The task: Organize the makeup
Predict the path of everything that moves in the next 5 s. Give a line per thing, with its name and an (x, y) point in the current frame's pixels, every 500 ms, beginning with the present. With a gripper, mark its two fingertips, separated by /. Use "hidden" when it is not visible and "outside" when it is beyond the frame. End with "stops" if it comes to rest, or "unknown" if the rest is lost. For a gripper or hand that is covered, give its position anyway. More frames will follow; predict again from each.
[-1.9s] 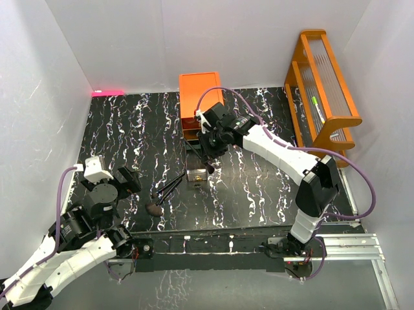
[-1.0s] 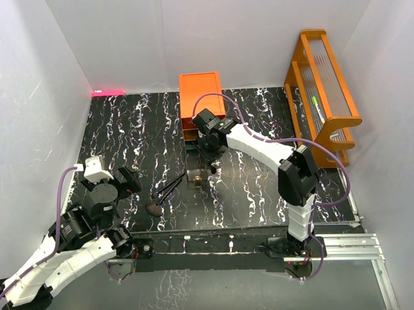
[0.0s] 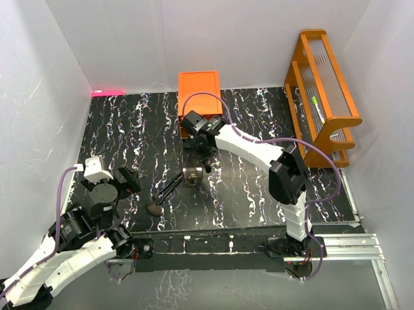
robot's left gripper: (113, 177)/(136, 170) (112, 177)/(135, 170) (112, 177)/(135, 170) (112, 177)/(135, 170) (112, 177)/(135, 170) (112, 177)/(135, 170) (113, 177)/(135, 170) (113, 177)/(135, 170) (113, 177)/(136, 171) (113, 177)/(135, 171) (122, 175)/(144, 171)
robot's right gripper: (202, 162)/(204, 161) (197, 162)/(199, 161) (197, 159)/(199, 158) (199, 160)/(200, 159) (197, 161)/(199, 160) (198, 161)/(199, 160) (198, 161)/(200, 159) (198, 159)/(200, 158) (193, 158)/(196, 156) (187, 159)/(193, 155) (190, 150)/(198, 146)

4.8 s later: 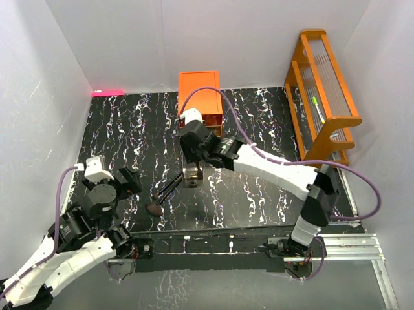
large brown-bristled powder brush: (164, 196) (164, 196) (164, 196) (164, 196) (164, 196) (164, 196) (164, 196) hidden (169, 197) (173, 192) (183, 180)
robot's left gripper: (114, 177)/(137, 171) (151, 183)/(170, 185) (156, 202)/(172, 201) (151, 201)/(168, 198) (149, 202)/(167, 200) (150, 203)/(168, 201) (156, 204)/(172, 202) (162, 207)/(176, 205) (166, 208)/(173, 208) (173, 201)/(173, 201) (178, 191)/(179, 191)
robot's right gripper: (187, 153)/(195, 150) (211, 157)/(220, 155) (231, 161)/(240, 159) (234, 164)/(244, 161) stops

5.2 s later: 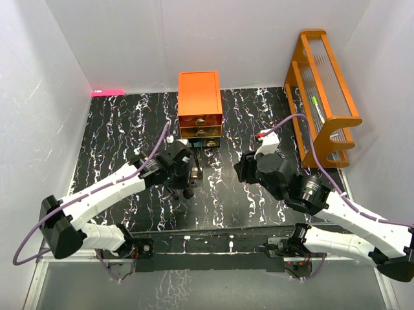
large brown-bristled powder brush: (186, 176) (187, 166) (184, 159) (183, 159) (181, 156) (182, 152) (184, 153) (185, 156) stops
robot's left gripper: (186, 187)/(187, 187) (188, 172)/(189, 172) (188, 169)/(189, 169) (188, 169)/(189, 169) (186, 166)/(187, 166) (187, 161)/(188, 161) (185, 157)/(189, 155) (172, 154)/(179, 151) (160, 183)/(167, 179) (159, 192)/(166, 188) (163, 192)/(169, 188)
robot's right gripper: (235, 165)/(246, 163) (239, 163)/(250, 161) (241, 163)/(252, 161) (241, 163)/(252, 161) (241, 164)/(252, 162) (241, 164)/(252, 162) (241, 164)/(252, 162) (240, 168)/(251, 167) (260, 172)/(272, 174) (270, 172)/(282, 176) (272, 173)/(283, 177)

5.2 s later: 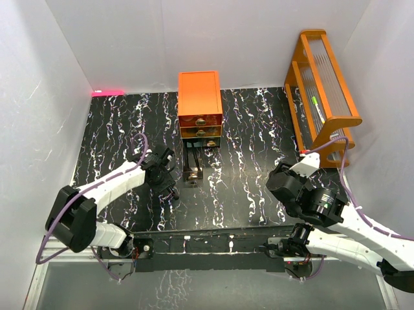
slim black makeup brush: (167, 185) (167, 185) (167, 185) (168, 185) (171, 174) (182, 168) (191, 163) (193, 161) stops
robot's left gripper: (164, 192)/(170, 187) (167, 191)/(173, 187) (169, 192)/(172, 191) (171, 191)/(173, 190) (170, 179)/(171, 178) (189, 172)/(190, 172) (190, 167)/(191, 167) (191, 161)/(192, 161) (191, 163)/(194, 162) (191, 166)/(194, 165) (190, 167)/(193, 166)

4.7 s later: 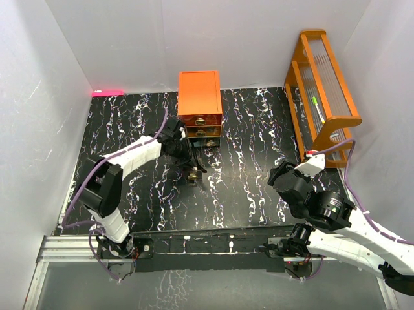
robot's left gripper: (191, 166)/(194, 165) (189, 166)/(192, 165) (187, 150)/(190, 148) (189, 156)/(193, 154) (190, 161)/(195, 158) (191, 163)/(195, 161) (192, 162)/(193, 161) (187, 158)/(189, 157) (185, 147)/(190, 146) (185, 167)/(185, 167) (192, 187)/(193, 187)

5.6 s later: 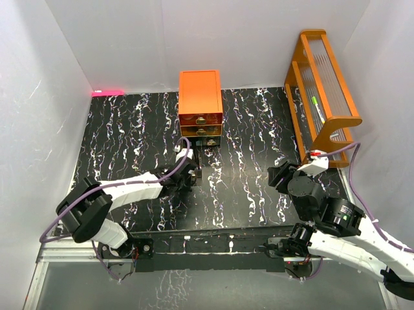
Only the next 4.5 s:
small clear drawer with gold handle: (191, 160) (192, 155) (192, 147) (191, 139) hidden hidden hidden hidden (193, 139) (193, 139)
robot's left gripper: (186, 185)/(187, 185) (189, 175)/(189, 175) (190, 166)/(190, 166) (190, 153)/(190, 153) (193, 149)/(193, 149) (194, 146)/(195, 146) (196, 143)/(196, 143) (193, 140)/(193, 140) (161, 126)/(179, 125) (142, 146)/(161, 146)
robot's right gripper: (270, 168)/(282, 171) (270, 168)/(282, 171) (270, 168)/(283, 171) (270, 168)/(283, 171) (270, 168)/(283, 171) (270, 168)/(282, 171) (270, 168)/(282, 171) (270, 168)/(282, 171) (255, 164)/(278, 167) (231, 161)/(255, 156)

